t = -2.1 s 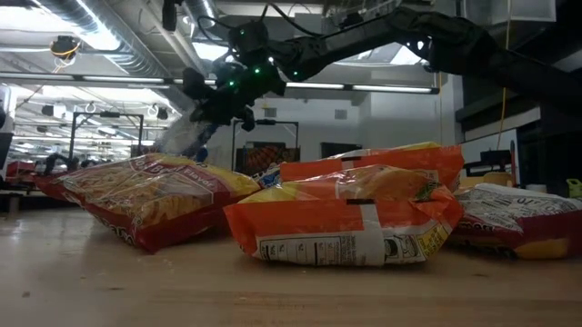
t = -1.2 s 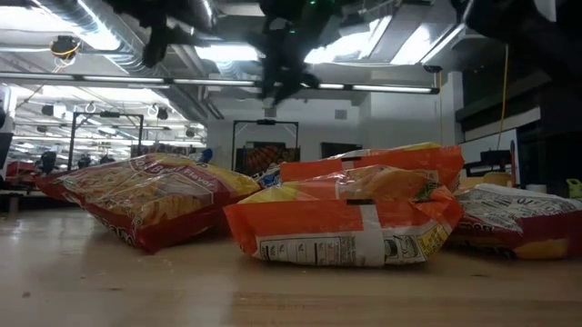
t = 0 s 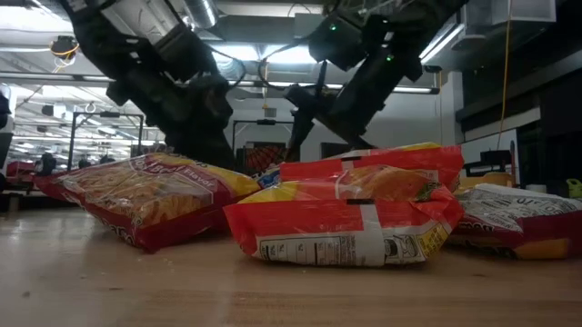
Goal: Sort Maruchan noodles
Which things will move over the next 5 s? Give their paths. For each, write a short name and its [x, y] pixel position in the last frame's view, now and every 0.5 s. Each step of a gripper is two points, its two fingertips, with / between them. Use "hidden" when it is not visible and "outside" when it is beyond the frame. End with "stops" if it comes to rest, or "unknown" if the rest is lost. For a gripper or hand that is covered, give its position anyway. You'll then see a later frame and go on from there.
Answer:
blue and yellow noodle packet: [277, 181] [279, 178] [278, 171] [244, 125] [210, 111] [198, 132] [193, 145] [178, 152] [173, 154] stops
robot's left gripper: [234, 179]/[238, 171] [235, 195]/[240, 188] [250, 161]/[254, 150] [251, 18]/[251, 5] outside outside outside outside [160, 86]/[166, 80] [141, 115]/[142, 113] [133, 127]/[130, 129]
robot's right gripper: [284, 166]/[320, 192] [268, 174]/[292, 196] [279, 181]/[284, 185] [248, 100]/[251, 105] [211, 91]/[214, 94] [210, 119]/[213, 120] [201, 122]/[209, 124] [199, 114]/[212, 118] [228, 69]/[239, 76] [230, 79]/[239, 87] [238, 84]/[246, 93]

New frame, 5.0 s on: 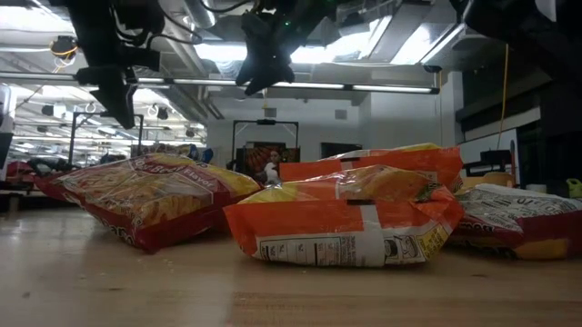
robot's left gripper: [133, 127]/[130, 129] [129, 143]/[124, 145] [126, 153]/[119, 154] [124, 155]/[124, 155] [136, 124]/[136, 124] [139, 41]/[141, 39] [128, 47]/[131, 45] [147, 71]/[150, 68] [204, 64]/[205, 60] [247, 117]/[247, 115] [264, 174]/[264, 174]
robot's right gripper: [238, 84]/[246, 93] [240, 87]/[249, 96] [245, 91]/[253, 99] [248, 92]/[256, 101] [231, 78]/[239, 89] [152, 69]/[168, 79] [143, 114]/[162, 120] [264, 117]/[275, 125] [350, 97]/[362, 106] [334, 147]/[354, 164] [344, 176]/[363, 195]

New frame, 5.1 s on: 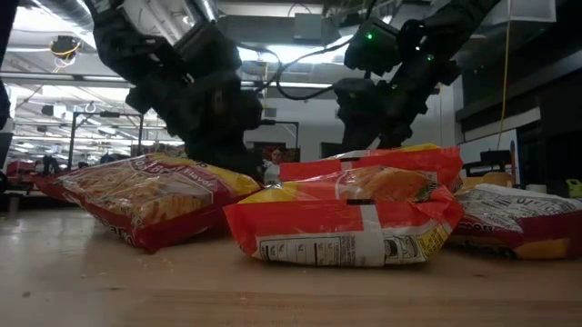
blue and yellow noodle packet: hidden hidden hidden hidden [246, 137] [206, 116] [167, 107] [161, 122] [166, 140] [172, 152] [175, 155]
robot's left gripper: [261, 189]/[261, 189] [258, 210]/[258, 210] [254, 214]/[254, 213] [255, 210]/[255, 210] [243, 148]/[243, 148] [212, 58]/[212, 58] [178, 22]/[178, 21] [165, 16]/[165, 16] [165, 16]/[165, 16] [164, 20]/[164, 20] [162, 33]/[162, 33]
robot's right gripper: [339, 173]/[358, 192] [326, 183]/[343, 205] [328, 201]/[345, 223] [319, 198]/[329, 214] [289, 170]/[289, 171] [226, 107]/[226, 107] [176, 95]/[176, 95] [181, 114]/[181, 114] [180, 123]/[181, 124] [165, 117]/[179, 127] [198, 137]/[204, 139]

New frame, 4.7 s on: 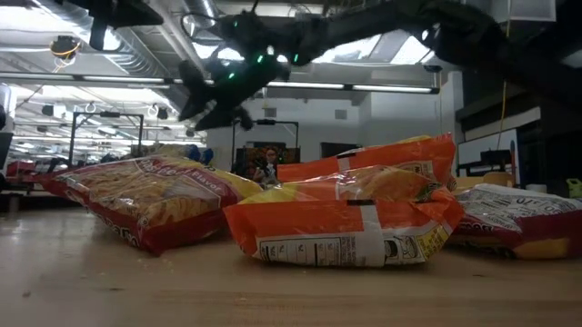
robot's left gripper: [164, 22]/[165, 22] [160, 39]/[160, 39] [159, 42]/[159, 42] [169, 86]/[169, 86] [197, 126]/[199, 125] [167, 166]/[170, 169] [155, 166]/[159, 169] [167, 124]/[172, 126] [198, 106]/[202, 101] [238, 74]/[240, 66] [274, 88]/[273, 78]
robot's right gripper: [180, 120]/[194, 129] [194, 159]/[195, 159] [182, 124]/[183, 124] [203, 104]/[204, 104] [258, 29]/[265, 34] [266, 35]/[272, 40] [270, 41]/[276, 46] [271, 44]/[277, 49] [310, 71]/[315, 75] [389, 83]/[396, 86] [418, 119]/[410, 126]

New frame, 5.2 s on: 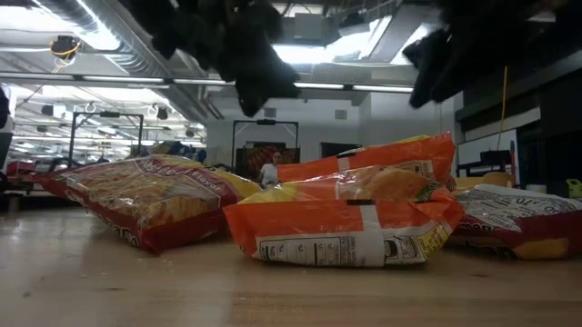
orange noodle packet: [369, 172] [369, 172] [369, 172] [369, 172] [345, 176] [349, 166] [353, 156] [380, 139] [412, 139] [437, 153] [451, 167]
orange noodle packet: [344, 219] [344, 219] [344, 219] [344, 219] [333, 220] [330, 220] stops
robot's left gripper: [299, 92]/[298, 80] [323, 114]/[321, 100] [325, 122]/[324, 109] [326, 123]/[324, 111] [325, 124]/[323, 112] [325, 124]/[322, 111] [325, 101]/[324, 88] [304, 42]/[305, 31] [294, 45]/[296, 34] [293, 49]/[295, 39] [292, 51]/[294, 40]
robot's right gripper: [435, 103]/[418, 107] [456, 126]/[431, 123] [477, 166]/[444, 160] [463, 183]/[410, 165] [414, 201]/[381, 181] [398, 202]/[394, 199] [393, 178]/[393, 178] [387, 130]/[387, 130] [432, 128]/[432, 128] [447, 144]/[447, 144] [450, 162]/[451, 161]

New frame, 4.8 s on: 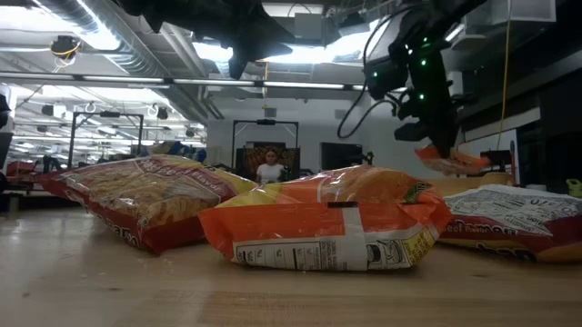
orange noodle packet: [452, 162] [450, 176] [447, 180] [447, 180] [447, 181] [444, 182] [444, 182] [443, 182] [442, 182] stops
robot's left gripper: [293, 49]/[295, 39] [291, 53]/[293, 43] [290, 57]/[292, 47] [289, 59]/[292, 50] [289, 61]/[291, 51] [287, 64]/[290, 55] stops
robot's right gripper: [448, 156]/[448, 156] [438, 168]/[445, 164] [423, 161]/[433, 156] [432, 161]/[442, 155] [434, 172]/[442, 166] [426, 170]/[431, 167] [436, 162]/[437, 162] [464, 176]/[464, 176] [473, 177]/[473, 177] [478, 180]/[478, 180] [464, 186]/[464, 186]

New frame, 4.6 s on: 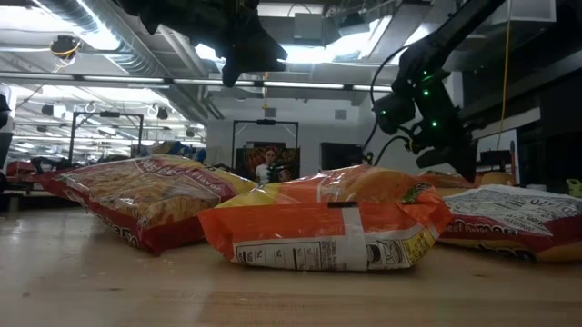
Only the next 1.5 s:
robot's left gripper: [286, 66]/[288, 57] [286, 66]/[288, 57] [286, 66]/[288, 58] [220, 86]/[219, 77]
robot's right gripper: [473, 182]/[473, 182] [462, 186]/[462, 186] [447, 174]/[447, 174] [370, 140]/[379, 145]

